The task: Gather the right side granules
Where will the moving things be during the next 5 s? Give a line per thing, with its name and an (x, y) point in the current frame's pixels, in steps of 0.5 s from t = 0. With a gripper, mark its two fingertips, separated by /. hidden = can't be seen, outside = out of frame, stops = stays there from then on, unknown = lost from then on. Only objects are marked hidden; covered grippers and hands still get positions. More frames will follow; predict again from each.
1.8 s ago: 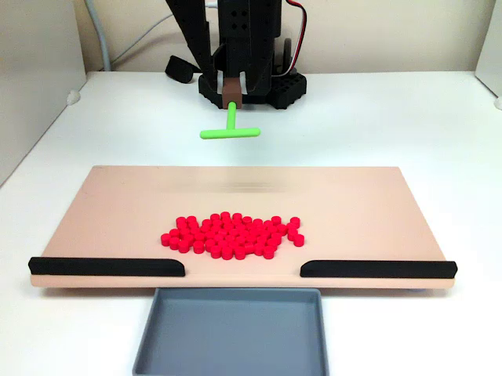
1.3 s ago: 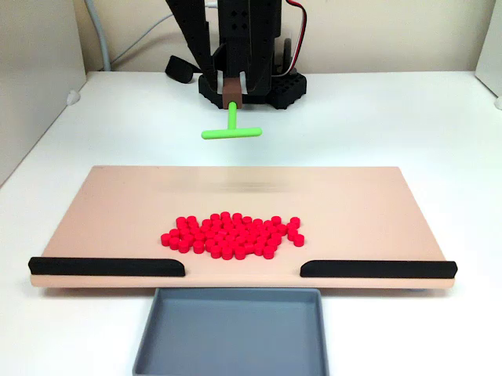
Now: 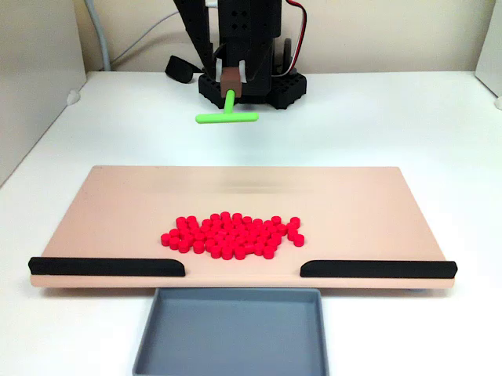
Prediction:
green T-shaped pusher with brown handle: (229, 97) (228, 99) (206, 108) (171, 116) (136, 124) (113, 145) (95, 169) (104, 185) (113, 198) (121, 211) (124, 215)
gripper: (218, 75)/(230, 76) (211, 77)/(224, 76) (180, 87)/(192, 85) (134, 93)/(144, 89) (101, 108)/(110, 103) (77, 138)/(85, 133) (58, 157)/(68, 151) (63, 176)/(72, 170) (73, 193)/(81, 186) (82, 203)/(89, 195) (83, 207)/(91, 200)

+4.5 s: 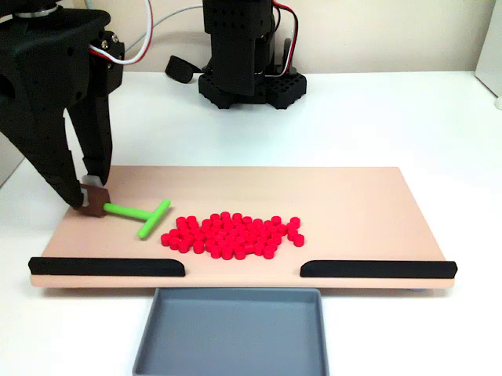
green T-shaped pusher with brown handle: (121, 211) (124, 215) (124, 219) (122, 221) (123, 222) (129, 223) (137, 224) (147, 226) (152, 226) (133, 209) (152, 168)
gripper: (82, 203)/(89, 195) (83, 207)/(91, 200) (84, 215)/(92, 207) (83, 218)/(90, 210) (88, 219)/(95, 212) (95, 222)/(102, 214) (102, 223)/(108, 215) (110, 224)/(117, 216) (115, 225)/(121, 217) (97, 209)/(104, 202) (108, 152)/(119, 147)

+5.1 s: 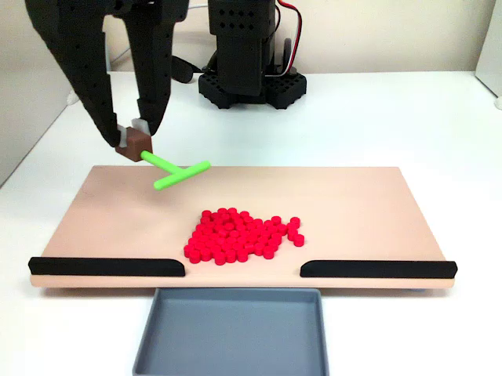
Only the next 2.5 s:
green T-shaped pusher with brown handle: (158, 159) (224, 150) (237, 146) (244, 137) stops
gripper: (121, 144)/(133, 140) (213, 129)/(226, 128) (225, 126)/(238, 127) (231, 113)/(243, 113) (231, 113)/(243, 114) (228, 115)/(240, 116)

